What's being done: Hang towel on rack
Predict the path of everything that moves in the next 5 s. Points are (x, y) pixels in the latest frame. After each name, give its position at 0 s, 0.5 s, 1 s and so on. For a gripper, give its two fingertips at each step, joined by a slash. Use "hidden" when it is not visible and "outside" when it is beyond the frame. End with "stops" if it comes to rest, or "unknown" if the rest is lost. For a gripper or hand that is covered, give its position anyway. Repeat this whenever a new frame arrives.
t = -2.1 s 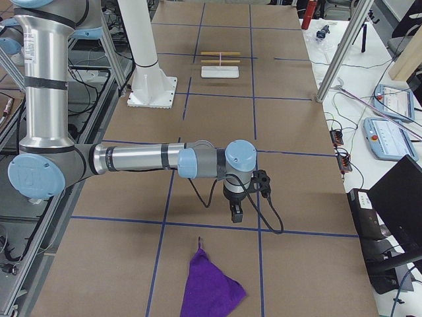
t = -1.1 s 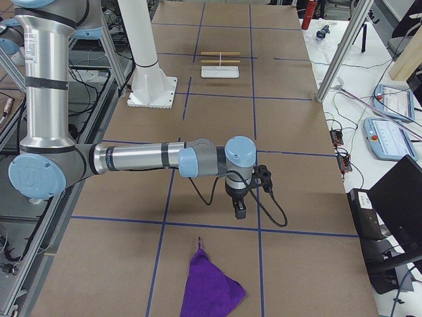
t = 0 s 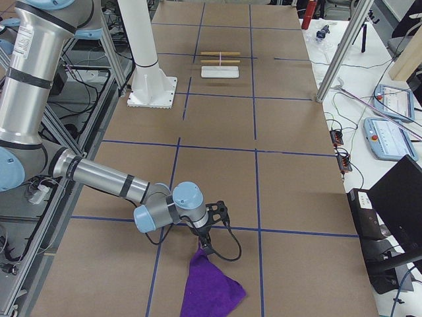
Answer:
purple towel: (209, 290) (209, 290) (209, 290) (211, 282) (228, 236) (244, 190) (259, 146) (246, 121) (233, 96) (229, 87) (228, 82)
robot's left gripper: outside outside outside outside outside outside outside (261, 8)/(257, 10) (256, 27)/(259, 29) (247, 48)/(253, 50) (237, 60)/(244, 62)
robot's right gripper: (205, 227)/(211, 248) (199, 237)/(206, 255) (197, 244)/(204, 259) (204, 249)/(205, 250) (214, 238)/(215, 238) (244, 182)/(244, 182) (262, 115)/(263, 115) (251, 82)/(252, 82) (237, 65)/(238, 65) (229, 59)/(229, 59) (228, 52)/(228, 52)

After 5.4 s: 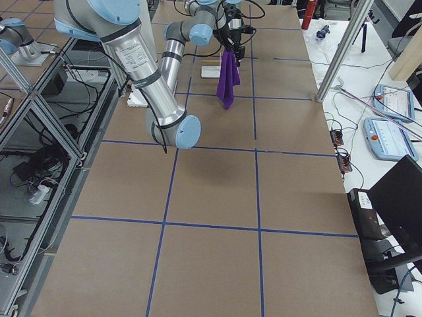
purple towel: (228, 78) (226, 78) (226, 78) (227, 78) (227, 79) (226, 80) (225, 65) (225, 54) (227, 57) (229, 61) (229, 61)
robot's left gripper: (231, 65)/(237, 67) (229, 66)/(234, 68) (230, 67)/(233, 68) (232, 67)/(232, 67) (231, 65)/(231, 65) (226, 55)/(227, 55) (225, 49)/(225, 49) (229, 42)/(228, 42) (232, 41)/(231, 43) (244, 19)/(240, 27) (242, 3)/(240, 9)
robot's right gripper: (228, 51)/(228, 51) (227, 50)/(227, 50) (227, 50)/(227, 50) (227, 50)/(227, 50) (223, 50)/(226, 52) (223, 66)/(233, 75) (232, 99)/(245, 106) (235, 129)/(251, 138) (233, 145)/(249, 156) (230, 174)/(243, 190) (223, 184)/(229, 206)

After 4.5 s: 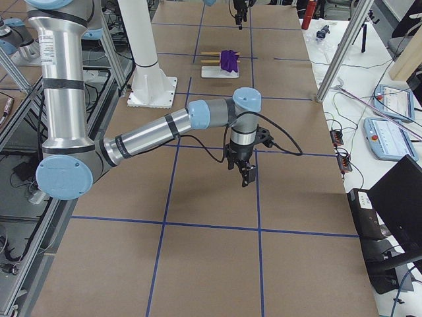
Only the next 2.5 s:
robot's left gripper: (244, 19)/(240, 26) (242, 2)/(240, 8) outside outside stops
robot's right gripper: (230, 175)/(242, 192) (223, 185)/(228, 206) (221, 189)/(224, 212) (221, 191)/(223, 214) (223, 190)/(225, 213) (224, 189)/(226, 212)

